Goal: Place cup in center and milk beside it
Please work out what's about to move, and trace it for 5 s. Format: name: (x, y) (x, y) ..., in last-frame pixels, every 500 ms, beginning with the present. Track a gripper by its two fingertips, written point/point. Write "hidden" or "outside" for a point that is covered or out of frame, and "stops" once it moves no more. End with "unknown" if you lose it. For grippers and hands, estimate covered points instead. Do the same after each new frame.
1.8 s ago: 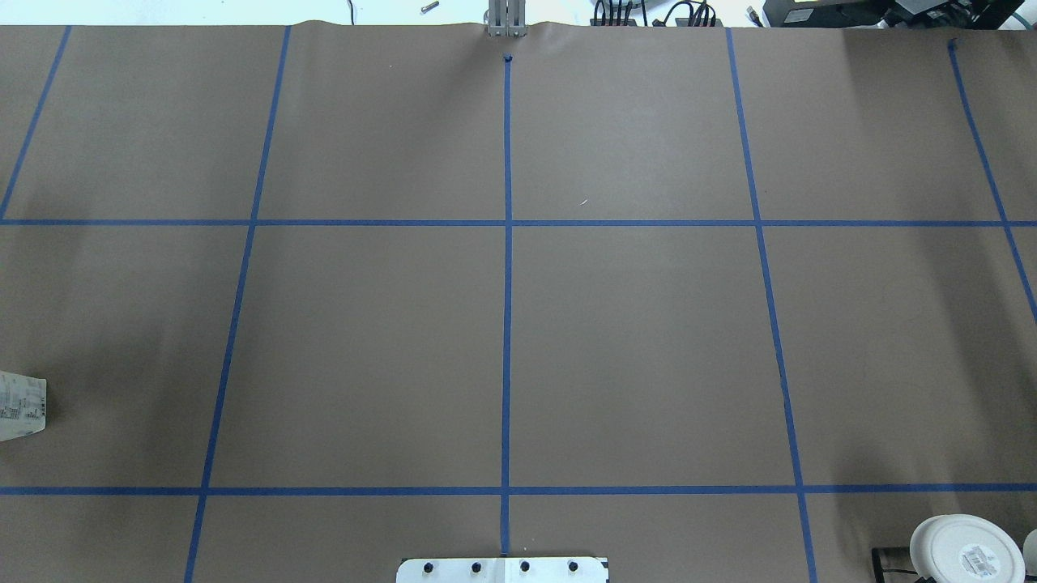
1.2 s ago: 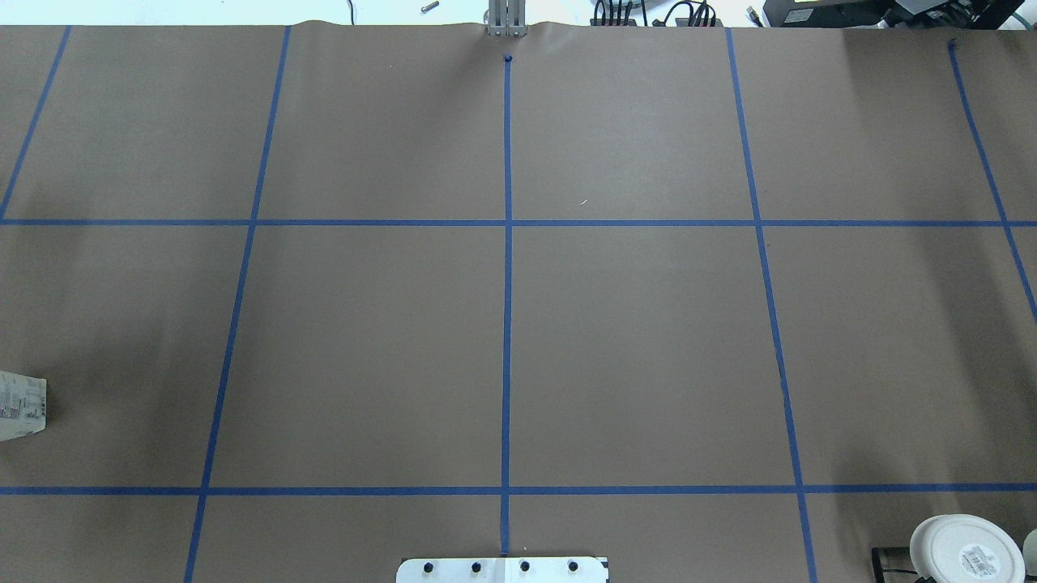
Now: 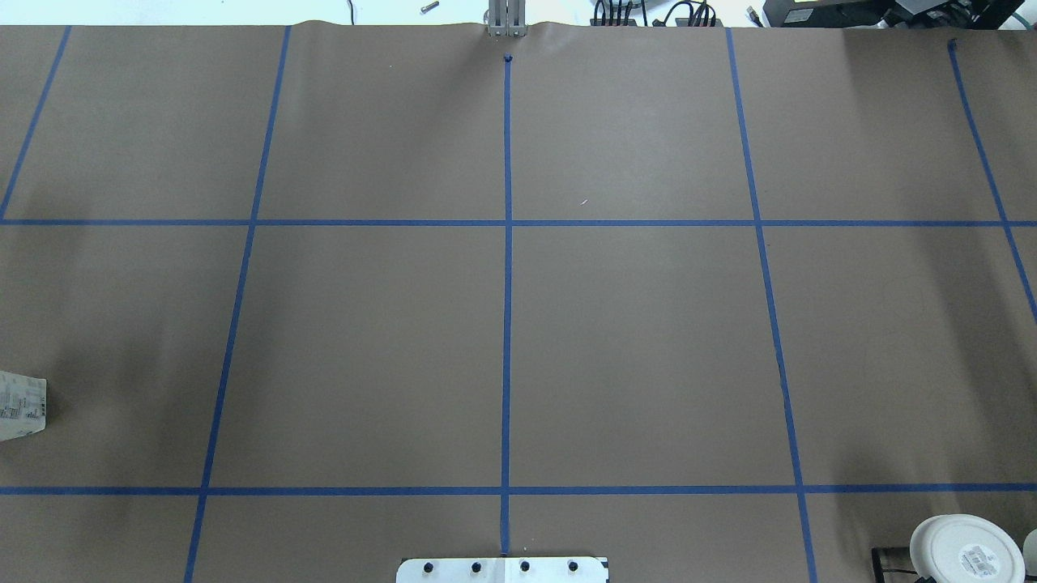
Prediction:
white mug: hidden hidden hidden hidden hidden (1034, 291) (1025, 212) (907, 99) (724, 105) (563, 176) (534, 209)
robot's right gripper: outside outside outside outside outside outside outside (964, 74)/(967, 74) (750, 80)/(753, 80) (585, 165)/(587, 164) (561, 201)/(563, 201)

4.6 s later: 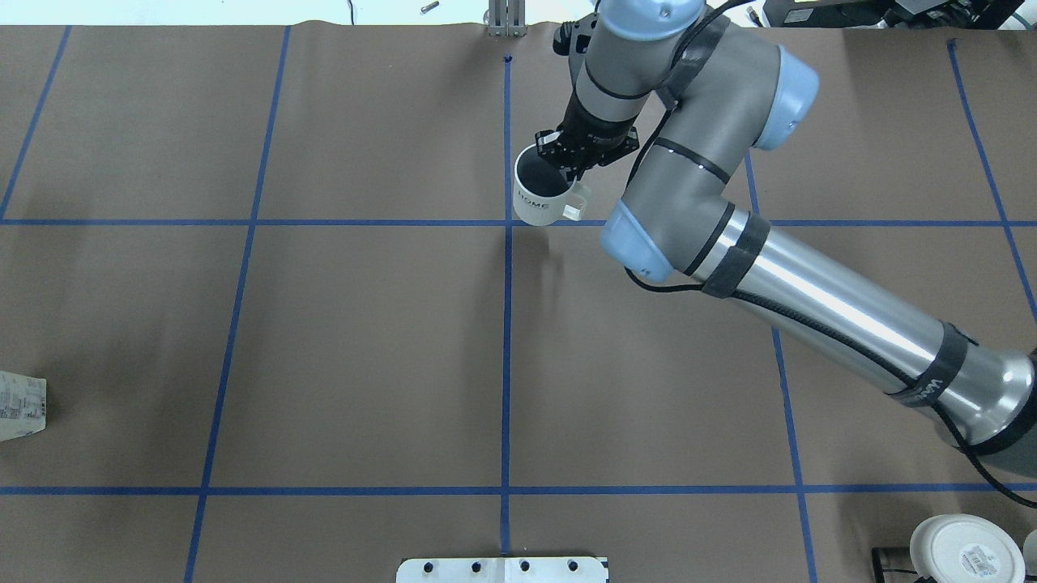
white mug: (546, 186) (533, 213) stops
robot's right gripper: (578, 172)/(581, 171) (560, 202)/(562, 202) (540, 198)/(566, 196) (599, 149)/(661, 153) (713, 147)/(775, 145) (751, 149)/(814, 148) (760, 153)/(822, 152) stops

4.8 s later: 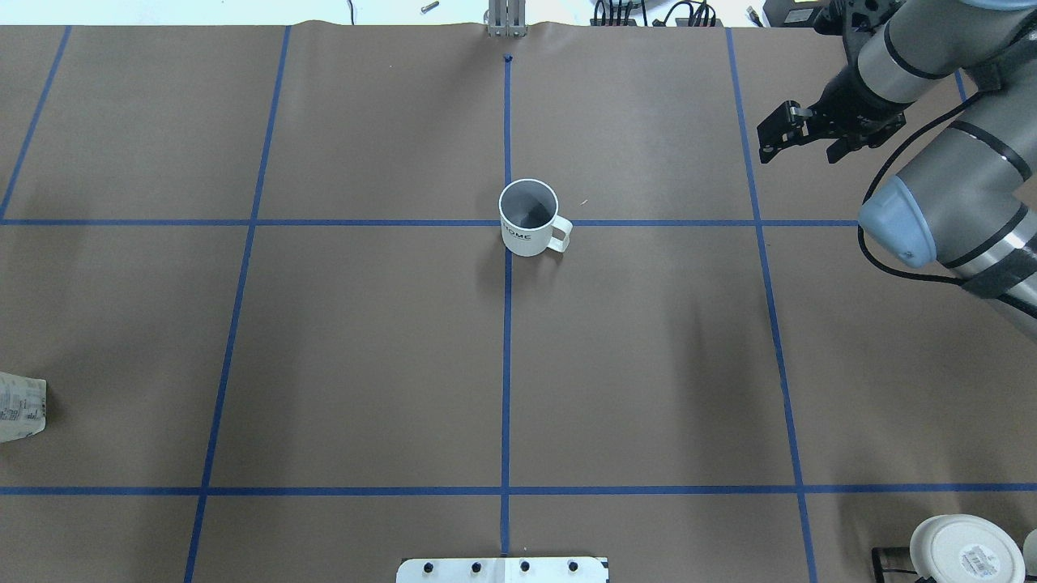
blue and white milk carton: (16, 405) (21, 389) (30, 345) (67, 240) (177, 161) (308, 134) (416, 159) (463, 190) (465, 202) stops
robot's left gripper: outside outside outside (22, 231)/(55, 224) (141, 126)/(175, 121) (287, 96)/(320, 91) (414, 140)/(445, 135) (449, 172)/(479, 167) (447, 189)/(477, 185) (437, 184)/(496, 175) (381, 149)/(454, 135)
robot's right gripper: (766, 157)/(828, 157) (766, 159)/(829, 159) (766, 159)/(829, 159) (767, 160)/(830, 160) (774, 166)/(837, 166) (778, 167)/(840, 167) (780, 169)/(842, 169) (780, 169)/(842, 170) (779, 168)/(842, 169) (780, 165)/(842, 167) (795, 163)/(858, 166)

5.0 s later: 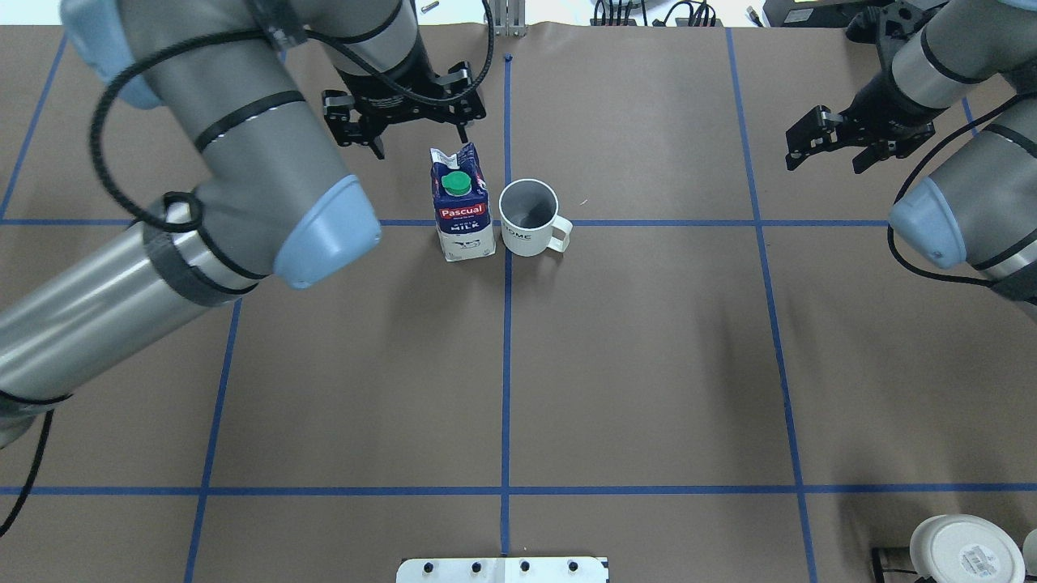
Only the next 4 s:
robot's left gripper: (388, 150)/(462, 136) (182, 141)/(259, 136) outside/(80, 138) outside outside outside outside outside outside
robot's right gripper: (793, 163)/(856, 166) (868, 155)/(932, 162) (970, 160)/(1034, 168) outside outside outside stops

